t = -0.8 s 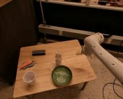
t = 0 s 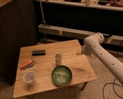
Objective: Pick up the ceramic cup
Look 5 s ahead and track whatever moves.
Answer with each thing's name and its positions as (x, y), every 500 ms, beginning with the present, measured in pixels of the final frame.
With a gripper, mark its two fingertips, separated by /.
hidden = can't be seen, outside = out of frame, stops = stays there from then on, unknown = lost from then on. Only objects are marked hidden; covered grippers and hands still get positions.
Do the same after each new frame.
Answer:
robot's right gripper: (90, 58)/(77, 55) (90, 58)/(77, 55) (90, 58)/(77, 55) (89, 60)/(75, 58) (81, 68)/(66, 70) (62, 72)/(46, 79) (50, 68)/(34, 75) (46, 65)/(30, 71) (41, 67)/(27, 73) (44, 68)/(30, 75) (43, 70)/(30, 77)

